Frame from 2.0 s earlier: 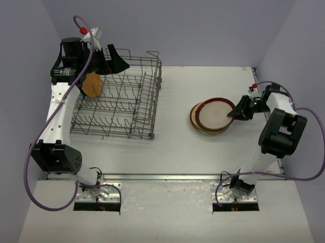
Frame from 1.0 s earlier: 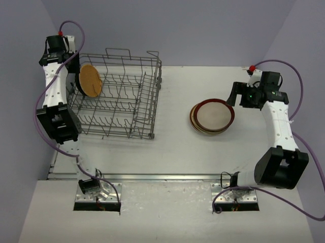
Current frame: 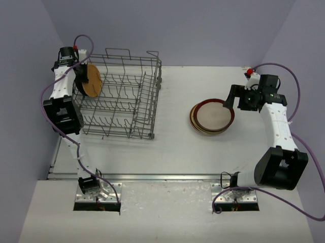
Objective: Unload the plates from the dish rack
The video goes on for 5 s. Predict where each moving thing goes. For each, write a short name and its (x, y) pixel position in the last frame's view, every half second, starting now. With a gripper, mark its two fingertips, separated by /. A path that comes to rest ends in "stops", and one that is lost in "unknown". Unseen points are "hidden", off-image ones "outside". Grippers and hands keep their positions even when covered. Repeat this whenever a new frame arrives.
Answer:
woven wicker plate: (91, 80) (93, 63) (133, 58) (150, 91) (168, 106) (211, 113) (214, 114) (207, 113) stops
robot's left gripper: (88, 81)/(88, 81) (76, 54)/(76, 54) (131, 69)/(131, 69) (150, 102)/(150, 102) (146, 98)/(154, 104) (128, 84)/(143, 89) (118, 83)/(136, 87) (78, 63)/(98, 64) (66, 76)/(77, 77) (68, 76)/(79, 77) (68, 77)/(80, 78)
robot's right gripper: (224, 105)/(240, 106) (222, 104)/(238, 105) (195, 99)/(203, 93) (174, 104)/(181, 99) (182, 101)/(182, 101) (226, 113)/(226, 113) (226, 115)/(226, 115) (231, 100)/(242, 106) (235, 98)/(247, 102) (238, 117)/(240, 117) (240, 119)/(240, 119)

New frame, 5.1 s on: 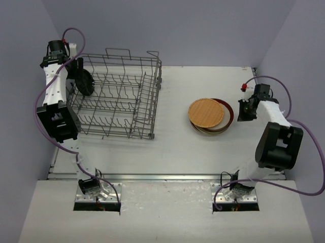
black plate: (85, 82) (85, 82) (85, 82) (86, 82) (96, 83) (122, 85) (148, 87) (163, 97) (173, 103) (186, 101) (205, 109)
robot's left gripper: (68, 77)/(80, 78) (68, 77)/(80, 79) (67, 76)/(78, 77) (76, 80)/(83, 80) (80, 81)/(81, 81) (66, 47)/(67, 47) (135, 71)/(135, 72) (155, 95)/(155, 95) (162, 101)/(162, 102) (148, 88)/(159, 97) (138, 83)/(150, 89)
robot's right gripper: (238, 120)/(238, 120) (229, 124)/(230, 124) (228, 115)/(241, 114) (227, 106)/(241, 105) (226, 106)/(240, 105) (227, 101)/(241, 99) (207, 95)/(215, 89) (182, 105)/(187, 99) (182, 99)/(182, 99) (209, 94)/(209, 94) (216, 109)/(216, 109)

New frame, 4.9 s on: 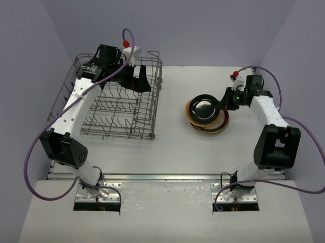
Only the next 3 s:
robot's left gripper: (138, 83)/(150, 90) (137, 83)/(150, 89) (133, 80)/(147, 86) (128, 80)/(143, 86) (126, 82)/(142, 88) (126, 84)/(142, 90) (116, 83)/(132, 87)
robot's right gripper: (216, 107)/(216, 107) (215, 105)/(222, 106) (194, 94)/(199, 93) (178, 110)/(178, 110) (182, 113)/(184, 112) (182, 112)/(187, 110) (182, 89)/(200, 83)

